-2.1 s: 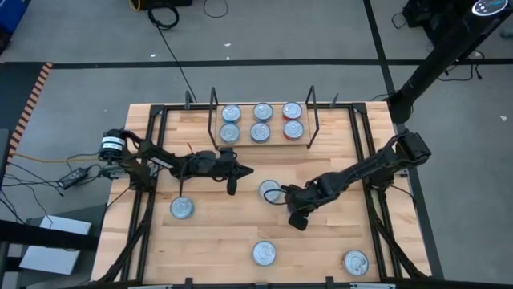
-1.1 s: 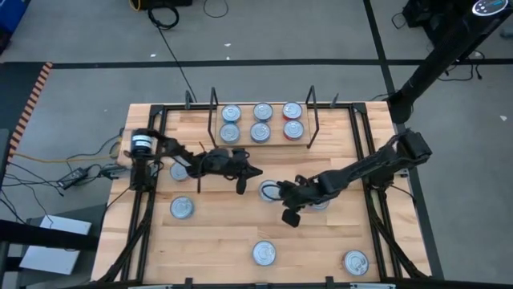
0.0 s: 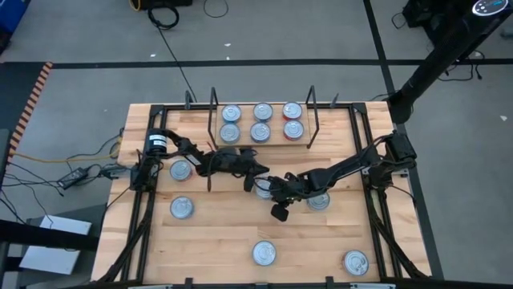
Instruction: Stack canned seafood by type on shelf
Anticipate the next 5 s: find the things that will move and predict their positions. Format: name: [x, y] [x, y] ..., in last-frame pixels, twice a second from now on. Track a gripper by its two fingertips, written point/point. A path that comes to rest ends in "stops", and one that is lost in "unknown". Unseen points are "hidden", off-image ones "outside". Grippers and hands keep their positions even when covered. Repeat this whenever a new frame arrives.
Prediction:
robot's left gripper: [269, 170]/[269, 170] [265, 177]/[265, 177] [265, 180]/[265, 180] [265, 184]/[265, 184] [265, 185]/[265, 185] [257, 182]/[257, 182] [251, 180]/[251, 180] stops
robot's right gripper: [272, 200]/[272, 200] [268, 200]/[268, 200] [263, 196]/[264, 196] [257, 186]/[257, 186] [258, 184]/[259, 184] [268, 183]/[271, 177] [275, 189]/[273, 174] [276, 190]/[272, 176] [276, 190]/[272, 179] [276, 188]/[274, 180] [270, 144]/[270, 136]

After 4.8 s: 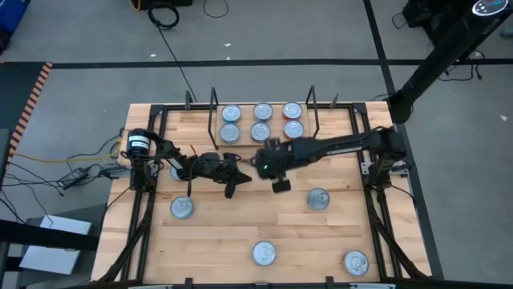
blue seafood can: [260, 132] [260, 132] [260, 132] [260, 132] [260, 132] [260, 132] [260, 132] [260, 133] [260, 134] [260, 136] [260, 147]
robot's right gripper: [269, 171]/[268, 163] [266, 114]/[266, 106] [265, 109]/[265, 101] [266, 113]/[265, 104] [268, 117]/[267, 107] [269, 117]/[268, 108] [266, 122]/[266, 112] [267, 118]/[267, 106] [265, 115]/[266, 106] [265, 113]/[268, 109] [264, 124]/[266, 119]

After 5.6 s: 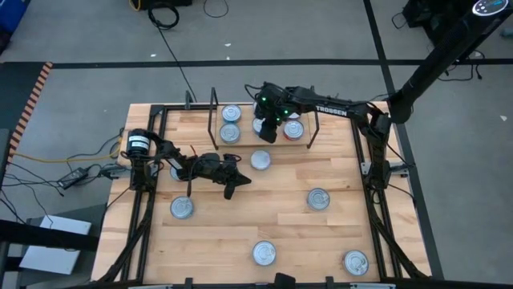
blue seafood can: [261, 160] hidden hidden hidden [263, 183] [263, 196] [266, 192] [269, 189] [268, 187] stops
robot's left gripper: [251, 182]/[251, 182] [251, 182]/[251, 182] [251, 182]/[251, 182] [251, 182]/[251, 182] [255, 170]/[255, 170] [258, 178]/[258, 178] [261, 184]/[261, 184] [260, 189]/[260, 189] [261, 173]/[261, 173] [267, 174]/[267, 174] [265, 184]/[265, 184]
robot's right gripper: [262, 131]/[264, 126] [263, 167]/[262, 159] [264, 180]/[262, 173] [263, 178]/[263, 176] [265, 185]/[265, 185] [265, 194]/[265, 194] [265, 192]/[265, 192] [263, 184]/[263, 184] [276, 200]/[275, 199] [272, 198]/[272, 198] [268, 187]/[268, 187]

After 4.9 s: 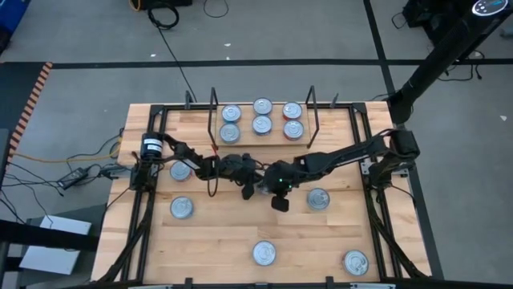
blue seafood can: [265, 185] [265, 187] [270, 184] [279, 175] [286, 169] [285, 170] [283, 173] stops
robot's left gripper: [266, 182]/[266, 182] [265, 190]/[265, 190] [258, 183]/[258, 183] [256, 180]/[256, 180] [252, 174]/[253, 174] [246, 170]/[246, 170] stops
robot's right gripper: [269, 190]/[269, 190] [265, 186]/[266, 186] [267, 188]/[267, 187] [263, 167]/[263, 166] [262, 126]/[262, 126] [266, 127]/[266, 127] [268, 136]/[268, 136] [266, 116]/[267, 116] [265, 105]/[265, 105] [264, 111]/[264, 111] [265, 115]/[265, 115]

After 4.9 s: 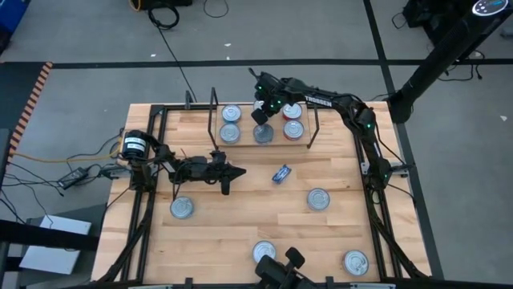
robot's right gripper: [265, 114]/[265, 114] [263, 113]/[263, 113] [264, 118]/[264, 118] [265, 122]/[266, 118] [280, 171]/[274, 160] [286, 183]/[278, 170] [289, 180]/[280, 167] [287, 179]/[281, 168] [287, 178]/[282, 170] [269, 147]/[268, 140] [263, 109]/[262, 101]

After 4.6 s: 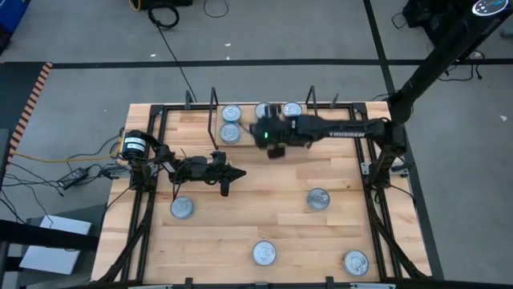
robot's left gripper: [246, 173]/[246, 173] [246, 174]/[246, 174] [246, 174]/[246, 174] [246, 174]/[246, 174] [246, 175]/[246, 175] [246, 175]/[246, 175] [252, 176]/[252, 176] [264, 182]/[264, 182] [276, 183]/[275, 183] stops
robot's right gripper: [265, 133]/[265, 125] [264, 109]/[263, 102] [265, 112]/[264, 105] [271, 117]/[269, 105] [270, 115]/[269, 105] [272, 121]/[272, 120] [260, 159]/[260, 159] [287, 190]/[287, 190] [342, 247]/[342, 245] [355, 251]/[354, 246] [355, 250]/[354, 246]

